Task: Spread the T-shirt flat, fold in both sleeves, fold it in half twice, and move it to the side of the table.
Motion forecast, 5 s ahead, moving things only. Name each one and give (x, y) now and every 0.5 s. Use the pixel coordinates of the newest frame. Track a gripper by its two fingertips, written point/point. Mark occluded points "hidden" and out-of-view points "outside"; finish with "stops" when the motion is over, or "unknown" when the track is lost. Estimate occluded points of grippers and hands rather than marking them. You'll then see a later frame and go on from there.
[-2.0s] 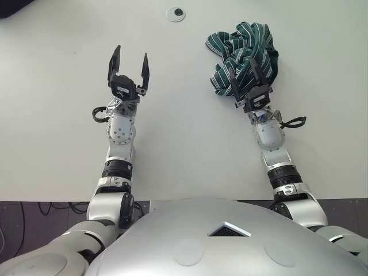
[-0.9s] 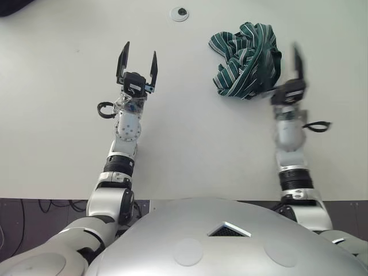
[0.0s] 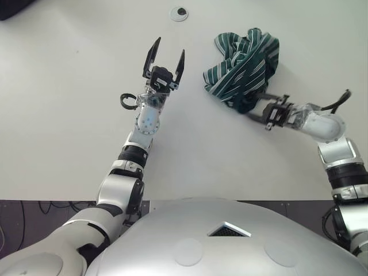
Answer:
green striped T-shirt: (244, 70) (242, 83) (242, 83) (242, 83) (242, 83) (242, 83) (242, 83) (242, 83) (242, 83) (242, 81) (228, 95)
left gripper: (160, 37)/(184, 49) (152, 34)/(178, 47) (191, 92)/(202, 110) (213, 114)/(216, 125) (215, 113)/(217, 119) (211, 112)/(213, 121) (206, 111)/(210, 122) (214, 110)/(217, 123) (223, 105)/(226, 117) (227, 104)/(229, 109) (213, 98)/(215, 102)
right gripper: (243, 113)/(251, 94) (233, 148)/(235, 128) (243, 117)/(252, 97) (247, 104)/(259, 83) (252, 99)/(264, 79) (260, 92)/(274, 72) (268, 85)/(283, 65) (274, 81)/(289, 62) (272, 82)/(288, 63) (272, 82)/(287, 63) (270, 76)/(287, 57)

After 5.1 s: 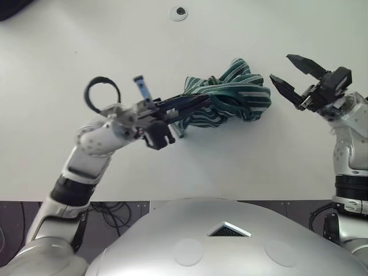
green striped T-shirt: (224, 99) (208, 108) (201, 108) (203, 105) (210, 84) (209, 40) (207, 7) (203, 29) (199, 103) (195, 69) (197, 11)
left gripper: (209, 96)/(211, 101) (183, 74)/(185, 78) (173, 65)/(175, 70) (173, 64)/(175, 68) (159, 52)/(160, 56) outside outside outside (153, 182)/(153, 186) (133, 19)/(135, 24) outside
right gripper: (270, 75)/(286, 55) (246, 113)/(260, 94) (225, 156)/(234, 138) (238, 131)/(243, 121) (278, 69)/(282, 64) outside outside outside (251, 180)/(251, 175) (266, 29)/(270, 24) outside

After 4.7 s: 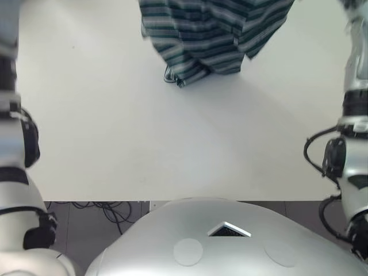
green striped T-shirt: (211, 26) (187, 2) (193, 64) (197, 114) (198, 118) (198, 121) (200, 122) (202, 122) (205, 122) stops
left gripper: outside outside outside (149, 173)/(150, 177) (143, 154)/(145, 162) (137, 135)/(141, 146) (131, 127)/(137, 140) (125, 137)/(133, 147) (119, 148)/(129, 154) (139, 146)/(147, 151) (159, 145)/(166, 149)
right gripper: outside outside outside (250, 171)/(251, 166) (258, 155)/(260, 149) (266, 140)/(270, 132) (273, 128)/(278, 119) (280, 120)/(285, 113) (287, 113)/(292, 106) (290, 122)/(295, 116) (293, 131)/(298, 126)

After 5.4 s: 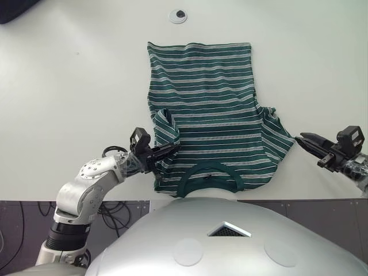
green striped T-shirt: (207, 120) (207, 120) (207, 120) (205, 119) (204, 118) (204, 118) (204, 118) (204, 118) (202, 125) (199, 127) (195, 106)
left gripper: (175, 144)/(180, 147) (165, 149)/(169, 155) (155, 154)/(159, 163) (152, 171)/(152, 180) (165, 171)/(163, 179) (166, 168)/(164, 177) (158, 168)/(156, 183) (165, 174)/(162, 188) (163, 191)/(162, 199) (159, 185)/(159, 188) (153, 96)/(154, 99)
right gripper: (295, 138)/(300, 133) (289, 138)/(293, 134) (284, 138)/(287, 134) (256, 139)/(260, 135) (250, 140)/(254, 134) (271, 147)/(278, 134) (262, 177)/(264, 156) (256, 186)/(253, 170) (257, 191)/(253, 181) (257, 176)/(254, 170) (248, 92)/(249, 87)

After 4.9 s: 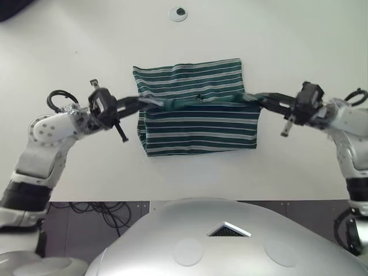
green striped T-shirt: (196, 109) (190, 97) (190, 97) (190, 99) (190, 100) (188, 100) (186, 101) (185, 109) (185, 123) (184, 131) (179, 115)
left gripper: (157, 101)/(157, 105) (139, 76)/(141, 79) (147, 64)/(151, 72) (158, 62)/(161, 68) (165, 71)/(166, 77) (165, 97)/(164, 106) (166, 124)/(163, 135) (162, 138)/(159, 149) (154, 145)/(153, 152) (146, 145)/(147, 149) (134, 120)/(137, 123)
right gripper: (252, 100)/(252, 95) (233, 62)/(234, 53) (218, 76)/(217, 62) (199, 97)/(201, 84) (194, 113)/(196, 100) (208, 121)/(208, 108) (222, 129)/(220, 115) (228, 132)/(226, 121) (228, 132)/(228, 124) (226, 129)/(226, 124) (211, 115)/(214, 108)

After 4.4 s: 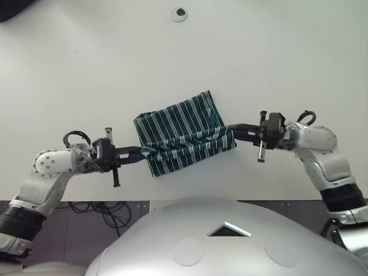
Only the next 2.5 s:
green striped T-shirt: (185, 134) (180, 118) (176, 102) (171, 86) (216, 73) (261, 61)
left gripper: (148, 150)/(148, 155) (136, 125)/(139, 128) (124, 100)/(130, 102) (112, 75)/(121, 75) (107, 61)/(124, 64) (103, 47)/(126, 52)
right gripper: (229, 132)/(229, 127) (214, 118)/(216, 111) (199, 104)/(204, 95) (184, 90)/(191, 79) (221, 68)/(234, 60) (258, 46)/(276, 42)

